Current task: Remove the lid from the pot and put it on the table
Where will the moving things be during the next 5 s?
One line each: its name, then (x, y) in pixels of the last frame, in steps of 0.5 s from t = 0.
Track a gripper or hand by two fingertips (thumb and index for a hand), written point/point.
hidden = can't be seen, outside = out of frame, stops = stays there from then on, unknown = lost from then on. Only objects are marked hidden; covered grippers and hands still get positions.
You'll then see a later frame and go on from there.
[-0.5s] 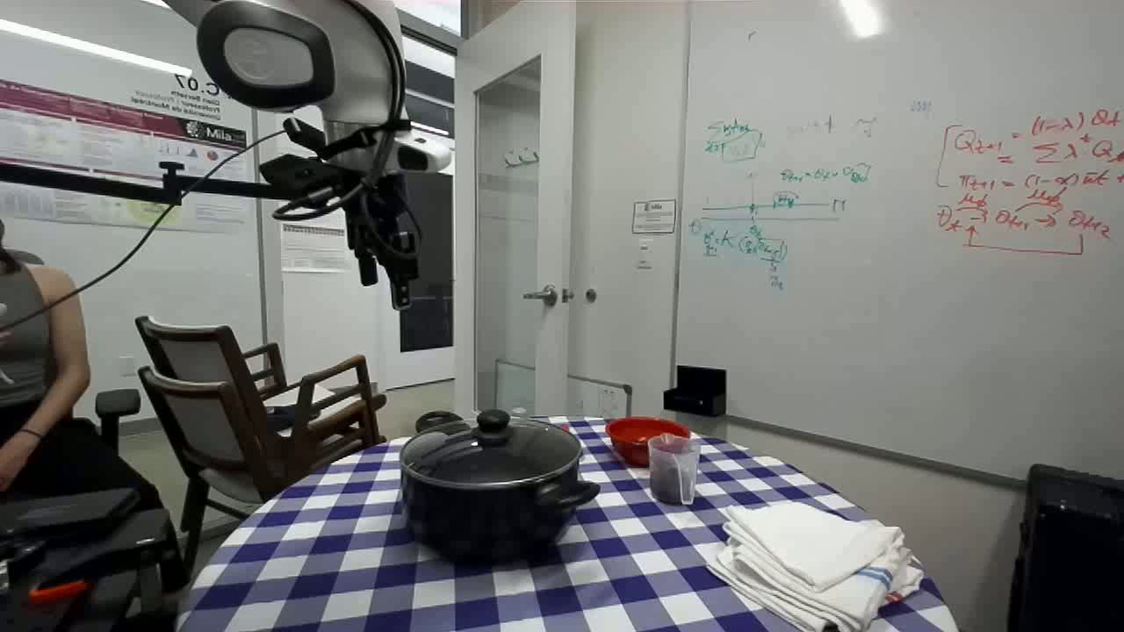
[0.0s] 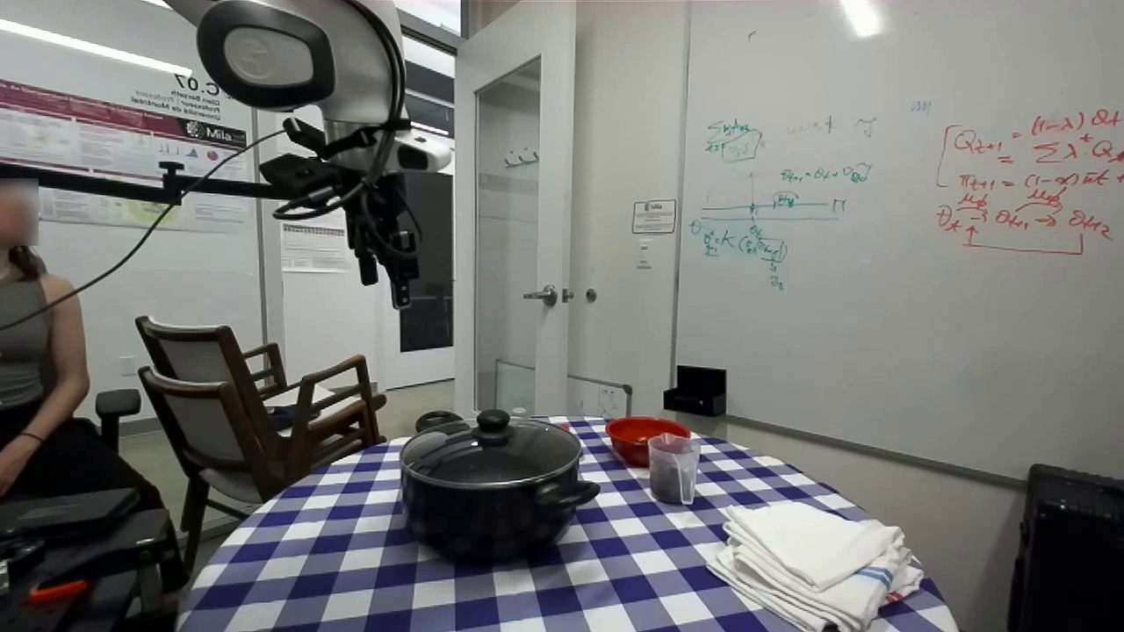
glass pot lid with black knob: (492, 451) (492, 451) (492, 451) (492, 451) (492, 451) (492, 451) (492, 451) (492, 451) (493, 451) (490, 446) (473, 419)
human hand on the right: outside outside outside (29, 388)/(48, 395) (92, 413)/(114, 415) (89, 421)/(111, 426) (75, 428)/(97, 436) (69, 429)/(90, 438) (64, 430)/(84, 438) (60, 430)/(79, 439) outside
gripper: (402, 308)/(373, 287) (402, 308)/(373, 287) (402, 308)/(373, 287) (405, 320)/(375, 299) (456, 381)/(418, 362) (517, 394)/(470, 385) (522, 409)/(476, 399) (515, 434)/(471, 420) (505, 441)/(474, 430) (501, 434)/(478, 426) (501, 404)/(481, 392)

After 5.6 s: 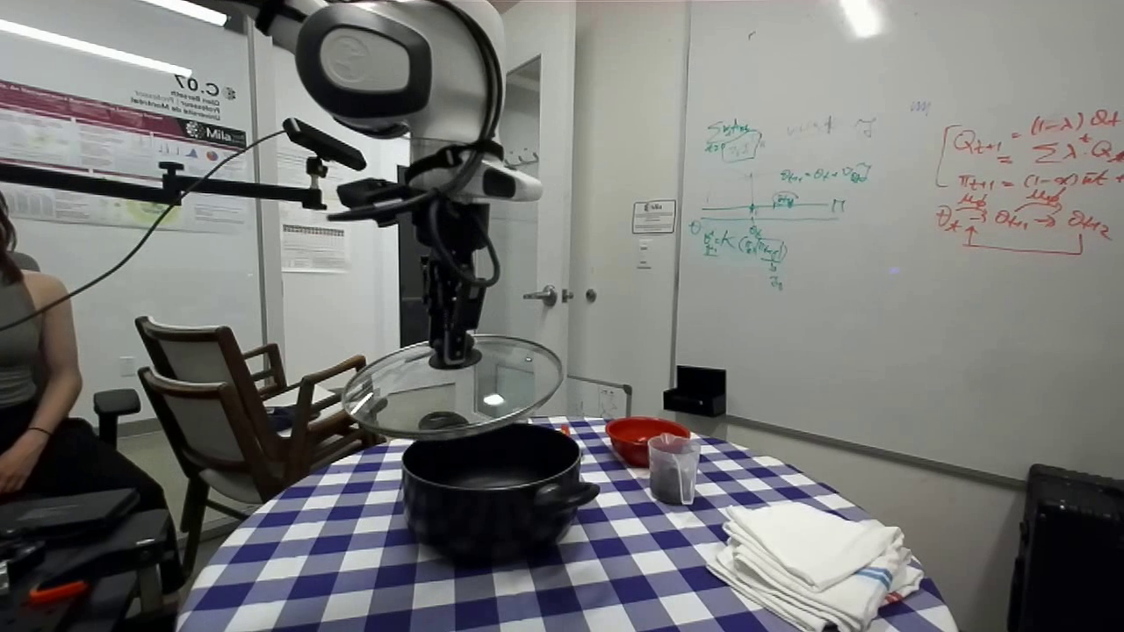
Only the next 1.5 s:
glass pot lid with black knob: (453, 386) (390, 481) (345, 569) (420, 609)
gripper: (453, 365)/(439, 351) (373, 446)/(375, 423) (328, 557)/(346, 518) (396, 623)/(410, 577)

